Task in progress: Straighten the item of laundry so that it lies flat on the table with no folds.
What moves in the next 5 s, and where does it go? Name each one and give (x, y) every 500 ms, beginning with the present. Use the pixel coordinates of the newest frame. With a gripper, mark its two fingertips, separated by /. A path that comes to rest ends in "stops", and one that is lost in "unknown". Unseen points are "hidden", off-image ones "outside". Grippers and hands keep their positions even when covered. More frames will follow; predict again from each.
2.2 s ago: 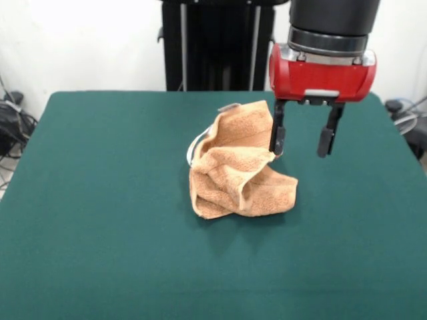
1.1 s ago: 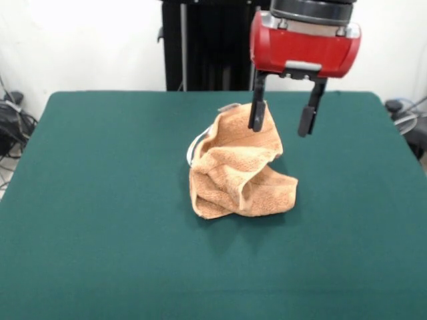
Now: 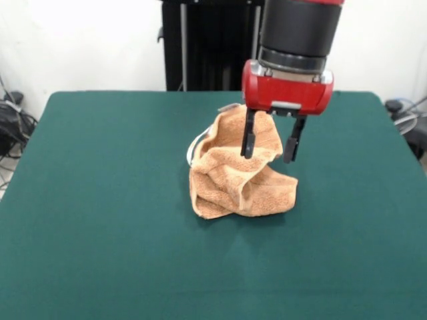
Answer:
orange towel: (239, 167) (239, 167) (239, 167) (238, 166) (238, 166) (238, 166) (239, 163) (252, 156) (270, 143) (274, 132) (273, 136)
gripper: (284, 161)/(254, 159) (278, 174)/(250, 172) (268, 181)/(241, 178) (249, 177)/(224, 174) (243, 175)/(219, 170) (233, 175)/(231, 175) (239, 165)/(237, 165) (278, 103)/(276, 103) (302, 63)/(300, 63) (302, 54)/(300, 54) (288, 62)/(286, 61)

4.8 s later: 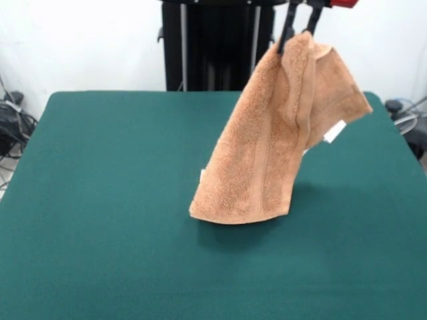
orange towel: (275, 134) (270, 140) (264, 146) (257, 163) (250, 176) (243, 181) (233, 183) (228, 185) (224, 194) (220, 207) (220, 207)
gripper: (290, 60)/(288, 60) (285, 65)/(282, 64) (279, 76)/(277, 75) (262, 102)/(260, 101) (254, 124)/(252, 124) (250, 137)/(247, 137) (246, 149)/(244, 149) (245, 154)/(243, 154) (258, 158)/(231, 152) (261, 151)/(232, 144) (266, 138)/(235, 130)

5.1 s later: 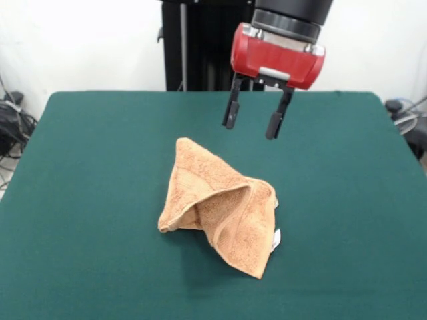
gripper: (266, 138)/(235, 131) (264, 137)/(233, 129) (259, 145)/(229, 137) (250, 157)/(221, 149) (241, 176)/(213, 169) (224, 192)/(197, 184) (218, 202)/(201, 198) (211, 203)/(211, 203) (216, 203)/(216, 203) (222, 188)/(222, 188) (192, 181)/(192, 181)

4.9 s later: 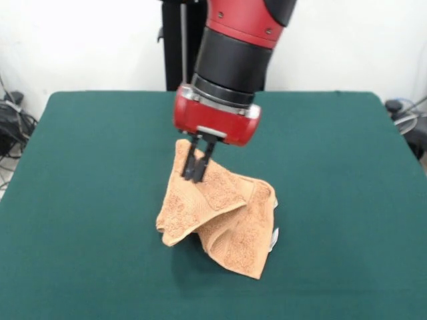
gripper: (191, 181)/(191, 181) (174, 191)/(174, 191) (193, 209)/(193, 209) (211, 216)/(211, 216) (212, 216)/(212, 216) (201, 211)/(201, 211) (199, 209)/(199, 209) (214, 215)/(187, 197) (222, 201)/(197, 184) (219, 201)/(195, 185) (211, 225)/(186, 209)

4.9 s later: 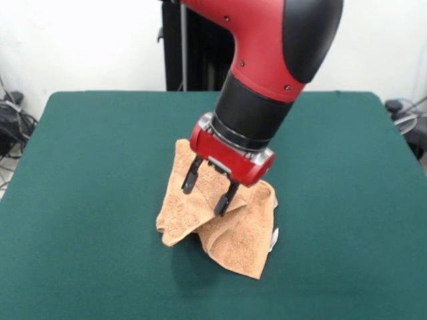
orange towel: (218, 210) (218, 211) (218, 212) (217, 209) (215, 208) (214, 206) (213, 206) (212, 205) (210, 205) (205, 204) (197, 208)
gripper: (213, 214)/(189, 198) (207, 257)/(181, 242) (214, 271)/(189, 256) (235, 249)/(210, 235) (225, 240)/(200, 225) (216, 226)/(192, 210) (210, 221)/(188, 207) (197, 218)/(197, 218) (196, 217)/(196, 217) (167, 204)/(167, 204) (125, 194)/(125, 194)

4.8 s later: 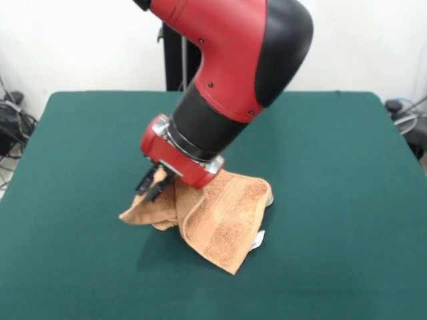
orange towel: (201, 207) (190, 209) (182, 211) (170, 212) (148, 212) (117, 209) (103, 186) (133, 169) (158, 167) (146, 165) (212, 184)
gripper: (142, 197)/(142, 197) (106, 191)/(106, 191) (95, 189)/(95, 189) (83, 187)/(83, 187) (64, 163)/(64, 163) (48, 104)/(48, 104) (74, 45)/(74, 45) (128, 14)/(128, 14) (130, 12)/(130, 12) (128, 13)/(128, 13) (204, 21)/(204, 21)

